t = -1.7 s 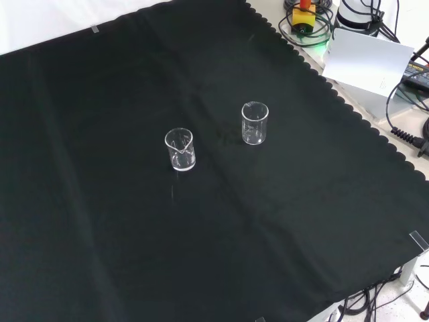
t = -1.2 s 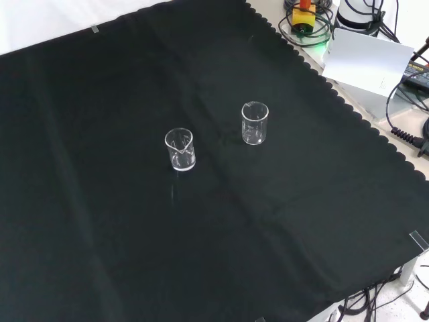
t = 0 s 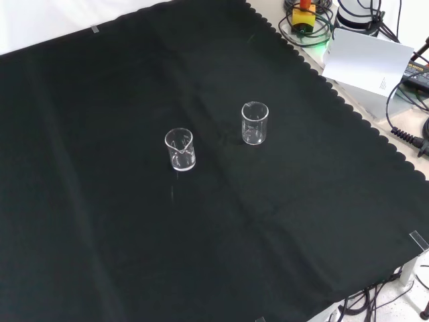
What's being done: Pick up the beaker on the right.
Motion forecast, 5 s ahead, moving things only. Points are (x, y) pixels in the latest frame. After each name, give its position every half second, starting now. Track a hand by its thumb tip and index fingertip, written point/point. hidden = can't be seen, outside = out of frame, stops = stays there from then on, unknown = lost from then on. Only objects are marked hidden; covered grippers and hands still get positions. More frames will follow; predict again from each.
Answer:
white five-fingered robot hand: outside outside (187, 44)/(140, 36) (179, 25)/(131, 13) (182, 46)/(133, 39) (187, 74)/(140, 74) (189, 88)/(141, 90) (191, 103)/(141, 106) (194, 115)/(142, 122) (197, 122)/(146, 131) (198, 127)/(147, 137)

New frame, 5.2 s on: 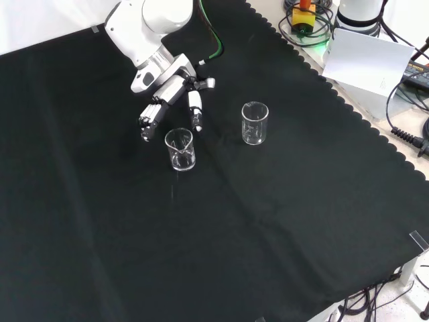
clear glass beaker: (180, 150) (180, 150) (180, 150) (180, 150) (180, 150) (180, 150) (180, 150) (181, 151) (181, 148) (174, 126) (170, 99)
white five-fingered robot hand: (198, 129)/(147, 139) (200, 134)/(150, 146) (201, 138)/(152, 149) (201, 141)/(152, 150) (201, 144)/(155, 152) (200, 147)/(161, 154) (201, 149)/(162, 156) (201, 150)/(160, 160) (201, 148)/(165, 156) (195, 129)/(157, 132) (191, 105)/(150, 103)

